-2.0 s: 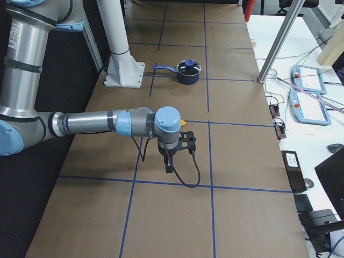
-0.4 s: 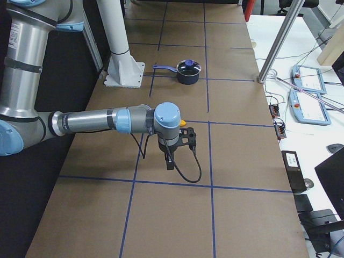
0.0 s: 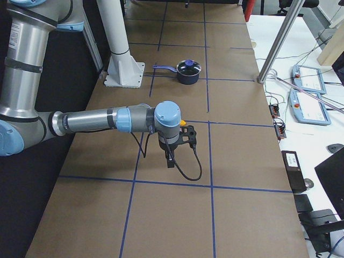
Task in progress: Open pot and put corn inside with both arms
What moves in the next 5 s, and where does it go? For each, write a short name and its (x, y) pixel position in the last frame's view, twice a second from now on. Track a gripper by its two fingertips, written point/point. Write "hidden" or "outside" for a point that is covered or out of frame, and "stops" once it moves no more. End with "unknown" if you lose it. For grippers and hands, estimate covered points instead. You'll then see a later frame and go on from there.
glass lid with blue knob: (189, 67) (189, 67) (189, 67) (189, 67) (189, 67) (189, 67) (189, 67) (188, 61) (188, 55) (187, 51) (185, 51)
robot's left gripper: (187, 4)/(186, 8) (183, 23)/(182, 28) (181, 39)/(179, 46) (187, 49)/(187, 57) (190, 55)/(190, 63) (191, 58)/(191, 66) (190, 60)/(190, 68) (189, 62)/(189, 67) (190, 54)/(190, 59) (188, 42)/(187, 47) (186, 48)/(186, 52)

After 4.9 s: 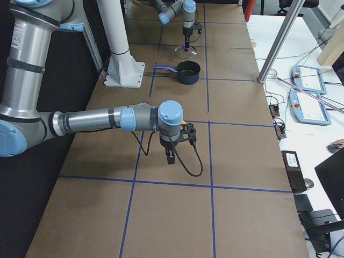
yellow corn cob: (175, 123) hidden hidden hidden hidden (175, 122) (175, 122) (175, 121) (178, 97) (182, 78) (185, 63)
robot's left gripper: (186, 46)/(186, 50) (186, 50)/(187, 55) (185, 49)/(186, 54) (185, 46)/(186, 53) (184, 38)/(185, 44) (182, 31)/(182, 38) (182, 31)/(182, 37) (182, 31)/(182, 37) (183, 29)/(183, 36) (182, 26)/(183, 33) (182, 26)/(183, 32)
robot's right gripper: (167, 143)/(170, 161) (167, 143)/(170, 161) (166, 143)/(169, 160) (169, 138)/(171, 155) (177, 122)/(176, 136) (176, 114)/(173, 126) (174, 115)/(172, 126) (174, 119)/(172, 126) (175, 103)/(175, 108) (183, 69)/(181, 73) (185, 62)/(184, 66)

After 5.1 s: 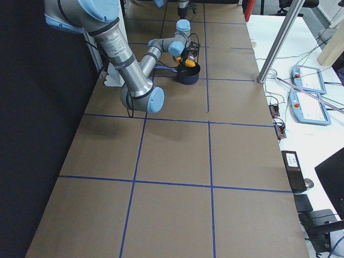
yellow corn cob: (185, 62) (186, 67) (187, 73) hidden hidden hidden hidden (187, 73) stops
robot's left gripper: (182, 26)/(183, 32) (182, 26)/(183, 32) (182, 26)/(183, 32) (183, 17)/(182, 23) (187, 1)/(184, 7) outside outside stops
robot's right gripper: (185, 63)/(184, 67) (186, 65)/(184, 68) (187, 61)/(184, 70) (194, 68)/(190, 79) (192, 98)/(190, 112) (177, 136)/(178, 153) (171, 146)/(173, 164) (172, 143)/(173, 161) (172, 143)/(173, 161) (171, 146)/(173, 163) (170, 149)/(171, 167)

